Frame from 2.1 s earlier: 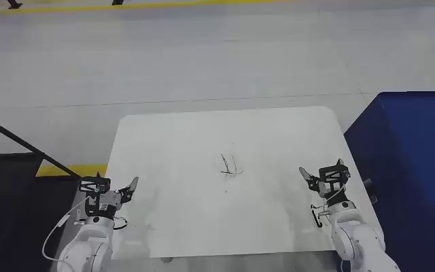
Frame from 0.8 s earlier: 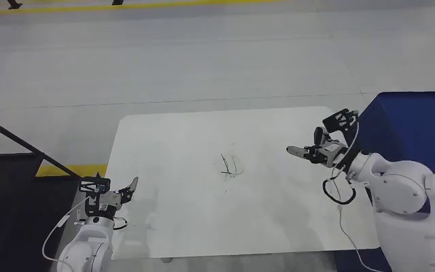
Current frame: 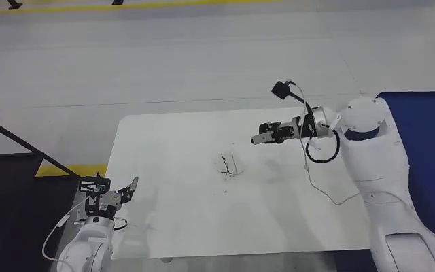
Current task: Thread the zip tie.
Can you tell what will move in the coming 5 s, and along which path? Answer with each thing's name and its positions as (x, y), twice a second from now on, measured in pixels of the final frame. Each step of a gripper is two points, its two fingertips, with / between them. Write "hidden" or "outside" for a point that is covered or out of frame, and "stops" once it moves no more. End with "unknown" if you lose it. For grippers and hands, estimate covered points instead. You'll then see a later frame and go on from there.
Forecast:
black zip tie: (226, 165) (226, 165) (226, 165) (226, 165) (226, 165) (226, 165) (226, 165) (226, 164) (222, 160) (213, 149) (211, 149)
robot's right gripper: (253, 141)/(261, 135) (229, 130)/(240, 137) (205, 159)/(227, 161) (215, 167)/(228, 164) (216, 169)/(229, 165) (216, 166)/(224, 163) (218, 167)/(227, 165) (221, 166)/(224, 165) (218, 159)/(218, 159) (210, 149)/(210, 149) (210, 149)/(210, 149)

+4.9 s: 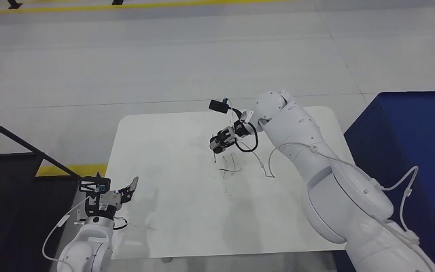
black zip tie: (213, 149) (203, 147) (201, 152) (198, 156) (196, 161) (201, 161) (204, 163) (206, 163) (167, 152) (145, 151) (215, 188)
robot's left gripper: (97, 173)/(141, 178) (120, 178)/(160, 187) (177, 205)/(204, 223) (218, 218)/(204, 211) (206, 179)/(178, 173) (204, 174)/(195, 173) (203, 172)/(202, 172) (204, 172)/(203, 172) (169, 166)/(169, 166) (150, 163)/(151, 163) (204, 193)/(204, 193)
robot's right gripper: (210, 149)/(210, 149) (199, 147)/(199, 147) (199, 152)/(199, 152) (194, 154)/(194, 154) (191, 161)/(191, 161) (196, 162)/(196, 162) (199, 163)/(199, 162) (201, 164)/(200, 162) (242, 129)/(226, 158) (243, 133)/(228, 172) (230, 140)/(225, 179)

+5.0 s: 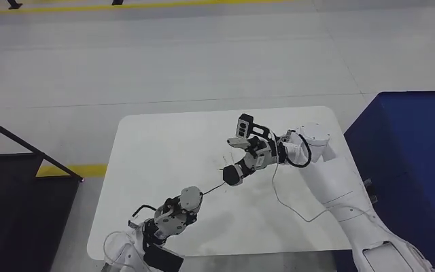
black zip tie: (215, 188) (219, 187) (223, 185) (224, 184) (222, 182) (221, 179) (223, 182) (213, 201) (200, 208) (194, 203) (191, 197)
robot's left gripper: (204, 193)/(204, 193) (209, 188)/(209, 188) (215, 191)/(215, 192) (213, 189)/(213, 189) (211, 187)/(212, 188) (164, 171)/(207, 207) (165, 169)/(198, 198) stops
robot's right gripper: (230, 140)/(225, 179) (222, 160)/(224, 191) (211, 178)/(215, 189) (212, 187)/(213, 189) (213, 187)/(213, 187) (218, 179)/(218, 179) (221, 183)/(221, 183) (215, 189)/(215, 189) (190, 213)/(189, 213) (194, 205)/(194, 205) (196, 206)/(196, 207)

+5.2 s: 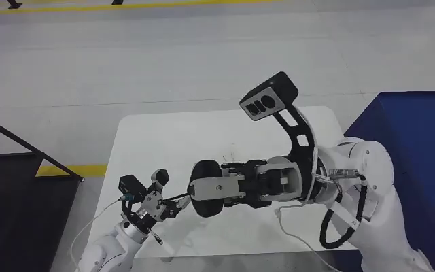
black zip tie: (190, 194) (191, 226) (201, 191) (209, 151) (253, 140) (274, 135) (297, 130) (321, 125) stops
robot's left gripper: (165, 169)/(197, 196) (165, 170)/(197, 196) (165, 170)/(197, 196) (165, 169)/(197, 196) (165, 170)/(197, 196) (172, 166)/(205, 194) (227, 145)/(268, 171) (224, 148)/(263, 172) (223, 147)/(263, 163) (226, 146)/(263, 148) (227, 155)/(240, 156)
robot's right gripper: (190, 193)/(190, 193) (191, 228)/(191, 227) (192, 210)/(192, 209) (206, 151)/(205, 151) (257, 137)/(257, 137) (260, 136)/(259, 136) (317, 124)/(316, 124) stops

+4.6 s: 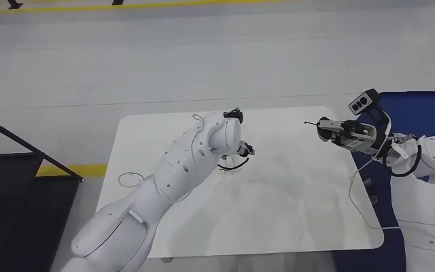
black zip tie: (321, 125) (321, 125) (321, 125) (321, 125) (321, 125) (321, 125) (321, 125) (328, 121) (337, 116) (350, 110) (360, 109)
black zip tie: (226, 170) (226, 170) (226, 170) (226, 170) hidden hidden hidden hidden hidden (263, 132) (263, 128)
robot's left gripper: (224, 151)/(257, 153) (225, 154)/(239, 155) (222, 158)/(235, 159) (222, 157)/(232, 158) (222, 156)/(231, 157) (224, 159)/(225, 159) (227, 155)/(228, 155) (229, 148)/(229, 148) (239, 151)/(239, 152) (269, 125)/(269, 125) (271, 122)/(271, 122)
robot's right gripper: (317, 124)/(316, 124) (317, 124)/(316, 124) (317, 124)/(316, 124) (317, 124)/(316, 124) (317, 124)/(316, 124) (317, 124)/(316, 124) (317, 124)/(316, 124) (317, 124)/(316, 124) (315, 123)/(315, 124) (361, 101)/(360, 102) (357, 105)/(357, 105)

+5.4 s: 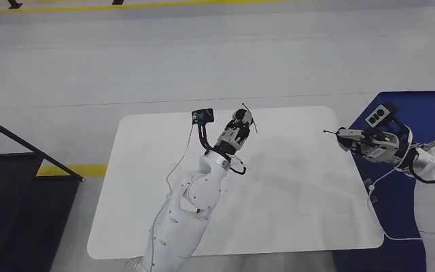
black zip tie: (339, 134) (330, 137) (290, 151) (284, 156) (283, 159) (283, 157) stops
black zip tie: (251, 117) (253, 120) (260, 132) (256, 133) (264, 142) stops
robot's left gripper: (251, 111)/(251, 111) (250, 112)/(250, 112) (254, 127)/(255, 127) (255, 128)/(256, 128) (265, 139)/(265, 139) (266, 138)/(267, 139) (265, 139)/(266, 139) (265, 139)/(265, 139) (266, 139)/(267, 139) (264, 138)/(264, 138) (261, 135)/(261, 135)
robot's right gripper: (336, 133)/(336, 133) (334, 133)/(333, 134) (282, 153)/(281, 153) (276, 161)/(275, 161) (278, 158)/(278, 158) (279, 157)/(279, 158) (280, 154)/(280, 155) (279, 155)/(279, 156) (279, 155)/(279, 156) (279, 153)/(279, 154) (281, 151)/(280, 152)

